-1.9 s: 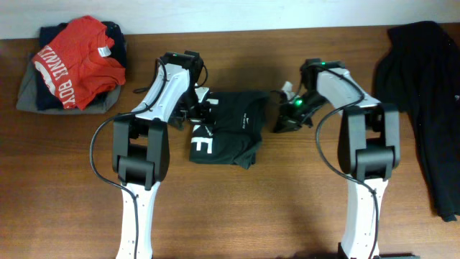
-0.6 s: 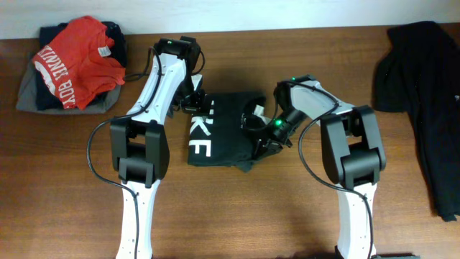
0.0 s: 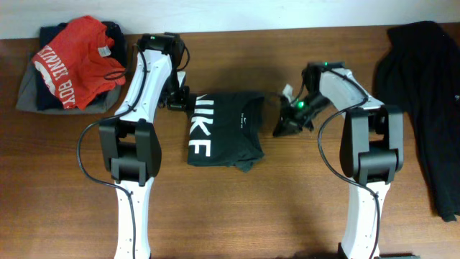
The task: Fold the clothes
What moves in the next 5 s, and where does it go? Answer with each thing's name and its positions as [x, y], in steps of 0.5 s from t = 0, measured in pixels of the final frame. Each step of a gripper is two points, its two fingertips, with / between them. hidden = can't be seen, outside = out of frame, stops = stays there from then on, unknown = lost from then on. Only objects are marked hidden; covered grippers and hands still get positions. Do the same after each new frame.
robot's left gripper: [158, 113]/[189, 116] [190, 105]/[220, 109] [195, 108]/[224, 111] [176, 110]/[205, 112] [181, 103]/[212, 104] [197, 125]/[226, 126] [174, 126]/[205, 127] [164, 124]/[194, 124] [171, 106]/[201, 103] [154, 84]/[190, 80] [149, 120]/[186, 111]
robot's right gripper: [274, 134]/[274, 134] [253, 105]/[255, 106] [244, 114]/[246, 115] [272, 111]/[272, 112] [257, 123]/[257, 123] [245, 149]/[245, 149] [252, 156]/[252, 156] [262, 126]/[274, 129] [272, 111]/[300, 115] [307, 99]/[335, 109] [311, 99]/[339, 109]

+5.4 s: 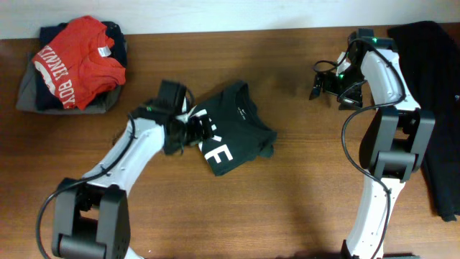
black Nike T-shirt: [231, 128] [231, 128] [231, 128] [240, 123] [241, 118] [220, 104] [172, 75] [139, 64] [111, 57] [87, 53] [84, 59]
robot's left gripper: [182, 145]/[211, 133] [193, 149]/[219, 138] [200, 146]/[223, 132] [215, 130]/[228, 120] [215, 122]/[216, 121] [199, 90]/[200, 89] [148, 63]/[149, 63] [105, 45]/[106, 45] [74, 36]/[75, 36] [55, 54]/[59, 53] [28, 85]/[59, 72]
robot's right gripper: [311, 98]/[339, 108] [311, 98]/[339, 108] [311, 100]/[339, 110] [311, 101]/[339, 112] [311, 103]/[339, 113] [311, 105]/[339, 115] [311, 108]/[340, 119] [311, 112]/[340, 123] stops

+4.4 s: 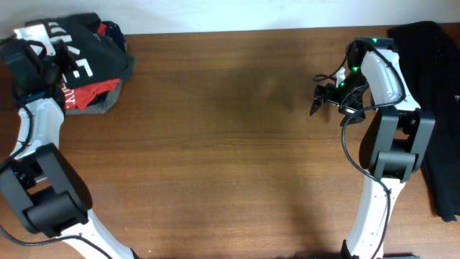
black Nike T-shirt: [88, 52] [85, 58] [83, 62] [83, 62] [82, 62] [81, 62] stops
robot's left gripper: [59, 47]/[60, 46] [29, 85]/[60, 73] [12, 49]/[30, 42] [45, 57]/[45, 57] [55, 73]/[55, 73] [46, 24]/[46, 24] [81, 49]/[81, 49] [61, 41]/[93, 34] [32, 35]/[75, 27] [52, 78]/[95, 69] [78, 126]/[123, 125]
robot's right gripper: [311, 114]/[341, 125] [312, 115]/[341, 126] [312, 116]/[341, 127] [312, 116]/[341, 127] [310, 115]/[339, 127] [310, 115]/[339, 126] [310, 116]/[339, 127] [311, 110]/[340, 122] [320, 93]/[356, 103] [299, 129]/[346, 124] [326, 136]/[375, 141]

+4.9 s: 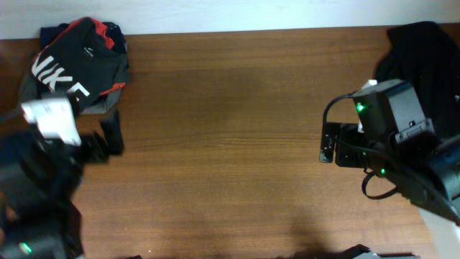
robot's left gripper: [67, 116]/[114, 113] [103, 148]/[142, 147] [105, 149]/[143, 148] stops
robot's right gripper: [325, 136]/[374, 140] [325, 138]/[369, 146] [321, 134]/[364, 142] [325, 119]/[368, 129] [323, 125]/[366, 134] [359, 127]/[397, 142] [347, 143]/[382, 151] [342, 147]/[378, 151] [329, 154]/[365, 156] stops

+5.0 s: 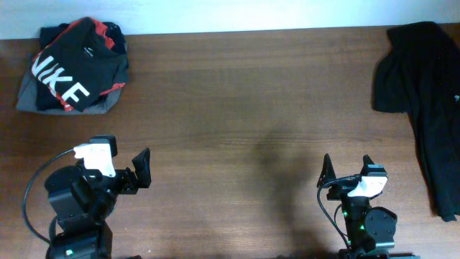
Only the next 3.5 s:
robot's left gripper: [106, 152]/[144, 150] [120, 145]/[158, 148] [127, 157]/[165, 160] [123, 164]/[161, 165] stops

